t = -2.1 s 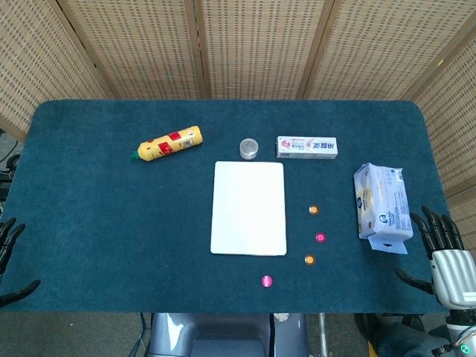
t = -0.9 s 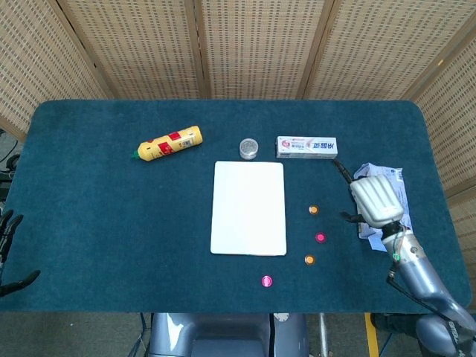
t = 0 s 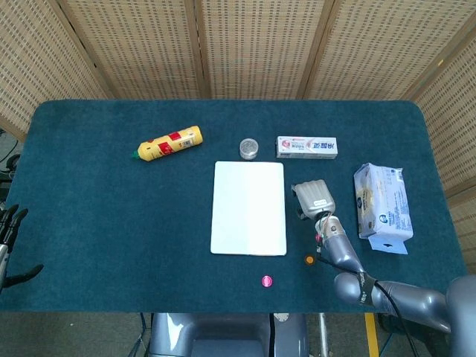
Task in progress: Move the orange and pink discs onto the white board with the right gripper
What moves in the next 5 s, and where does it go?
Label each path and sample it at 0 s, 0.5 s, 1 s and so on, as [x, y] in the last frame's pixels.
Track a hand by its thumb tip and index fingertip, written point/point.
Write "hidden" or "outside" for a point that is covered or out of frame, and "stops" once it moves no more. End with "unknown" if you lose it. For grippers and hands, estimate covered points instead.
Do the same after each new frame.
orange disc: hidden hidden hidden [314, 210] [310, 208] hidden hidden [237, 220] stops
left hand: [43, 266]/[28, 210] [44, 266]/[30, 210] [45, 266]/[30, 210] [46, 266]/[32, 210] [45, 266]/[31, 210] [44, 266]/[29, 210] [44, 267]/[30, 210] [46, 269]/[34, 211] stops
right hand: [298, 211]/[293, 188] [309, 213]/[306, 197] [313, 214]/[308, 198] [313, 214]/[311, 204] [310, 213]/[308, 203] [278, 212]/[269, 192] [266, 216]/[253, 191] [271, 224]/[258, 198] [314, 240]/[303, 218] [321, 243]/[313, 223] [321, 242]/[316, 228]

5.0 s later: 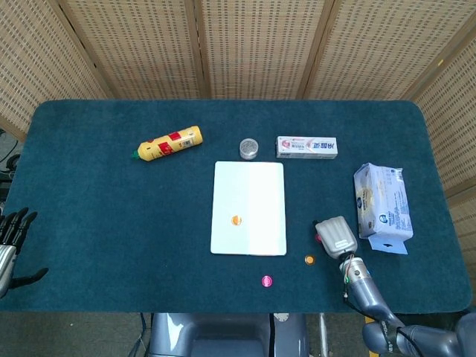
pink disc: [321, 237] [306, 228] [276, 213] [259, 210] stops
orange disc: [309, 260] [309, 260] [309, 260] hidden [309, 260] [309, 260] [309, 260] [309, 260] [309, 260] [303, 256] [272, 237]
right hand: [321, 242]/[316, 228] [308, 234]/[302, 219] [281, 218]/[271, 196] [278, 227]/[265, 198] [302, 256]/[291, 228] [309, 266]/[301, 243] [310, 266]/[303, 246] [310, 266]/[305, 250] [310, 266]/[306, 252] [304, 262]/[300, 250] [272, 243]/[268, 229]

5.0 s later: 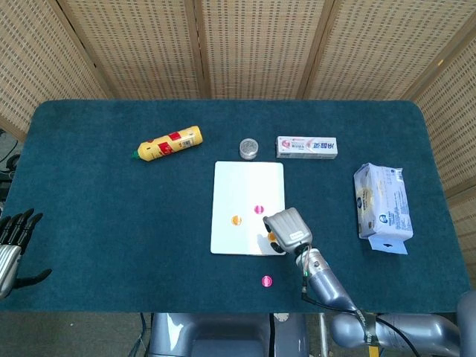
orange disc: [272, 237] [239, 237] [235, 242] stops
pink disc: [267, 281] [267, 281] [267, 281] [267, 281] [267, 281] [267, 281] [267, 281] [267, 281] [264, 271] [259, 244] [261, 229]
right hand: [272, 243]/[268, 229] [240, 244]/[235, 231] [248, 256]/[236, 224] [269, 273]/[258, 248] [274, 287]/[266, 265] [269, 287]/[262, 270] [269, 287]/[261, 272] [269, 287]/[262, 274] [266, 278]/[260, 265] [262, 252]/[256, 238] [262, 235]/[258, 222]

